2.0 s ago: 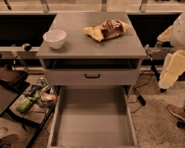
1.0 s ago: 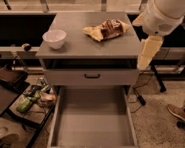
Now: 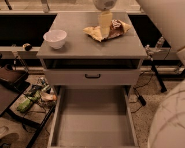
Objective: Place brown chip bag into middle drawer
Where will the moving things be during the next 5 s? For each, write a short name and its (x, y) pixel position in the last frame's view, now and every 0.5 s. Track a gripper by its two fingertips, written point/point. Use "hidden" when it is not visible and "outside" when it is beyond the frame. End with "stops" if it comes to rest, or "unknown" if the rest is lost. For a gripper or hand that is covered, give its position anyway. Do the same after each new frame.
brown chip bag: (107, 30) (107, 30) (107, 30) (107, 30) (107, 30) (106, 30) (106, 30) (109, 29) (118, 27) (127, 25) (144, 25)
robot gripper: (105, 38)/(94, 3) (106, 37)/(94, 4) (106, 37)/(93, 5) (107, 38)/(92, 8) (106, 41)/(92, 15) (104, 40)/(93, 21) (101, 39)/(94, 27) (102, 36)/(99, 30) (110, 31)/(107, 26) (118, 27)/(116, 21) (134, 24)/(131, 18)

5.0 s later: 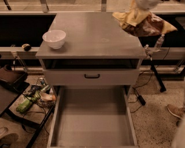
brown chip bag: (144, 25) (140, 29) (122, 44) (123, 84) (122, 113) (117, 115) (101, 121) (95, 123) (93, 124) (92, 127) (90, 132)
robot gripper: (134, 24)/(131, 18) (133, 26)/(130, 20) (119, 41)/(116, 33) (121, 83)/(118, 76) (119, 109)/(117, 102) (114, 111)/(112, 104) (99, 117)/(97, 111) (93, 119)/(91, 113) (91, 122)/(88, 113) (91, 125)/(89, 109) (91, 130)/(91, 103)

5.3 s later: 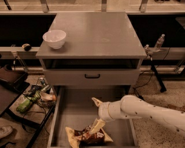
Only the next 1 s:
robot gripper: (90, 133)/(92, 98) (99, 134)/(100, 94) (107, 135)/(107, 89)

